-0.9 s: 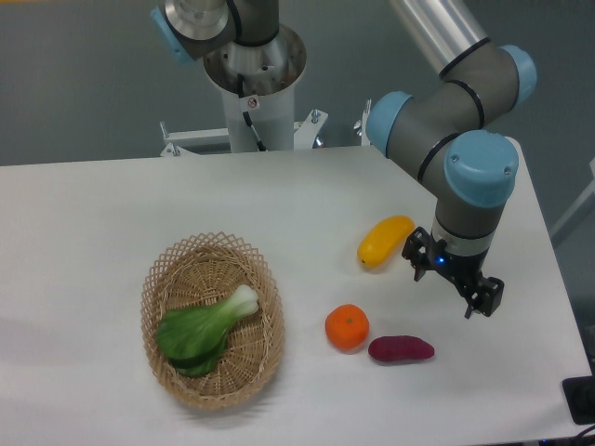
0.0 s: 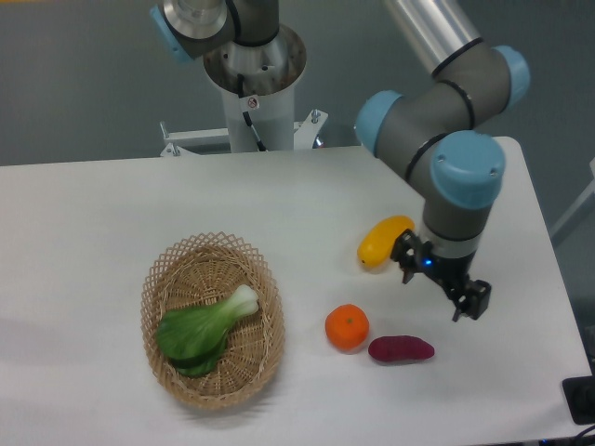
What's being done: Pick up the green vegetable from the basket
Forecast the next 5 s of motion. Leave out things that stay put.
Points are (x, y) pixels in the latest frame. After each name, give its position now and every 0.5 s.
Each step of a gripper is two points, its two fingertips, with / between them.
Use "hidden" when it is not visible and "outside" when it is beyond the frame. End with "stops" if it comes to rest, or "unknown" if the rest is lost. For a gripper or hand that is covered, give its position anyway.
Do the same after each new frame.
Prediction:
green bok choy: (204, 332) (204, 332) (204, 332) (204, 332) (204, 332) (204, 332) (204, 332) (204, 333) (220, 345) (263, 349) (325, 333)
gripper: (464, 312)/(418, 278) (394, 331)/(347, 299) (294, 337)/(249, 308) (251, 317)/(212, 287) (246, 320)/(209, 290) (245, 321)/(208, 291) (236, 317)/(219, 303) (227, 313)/(223, 310) (241, 321)/(236, 318) (287, 330)/(281, 327) (342, 308)/(336, 306)

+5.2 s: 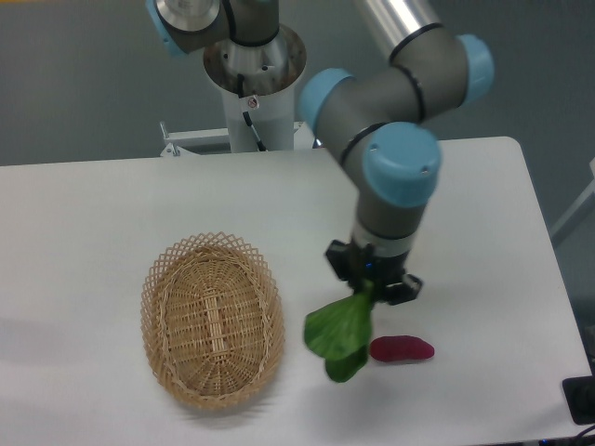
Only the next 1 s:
green bok choy: (348, 326) (404, 310) (429, 308)
gripper: (366, 302)/(360, 299) (426, 288)/(420, 284) (456, 289)/(449, 284)

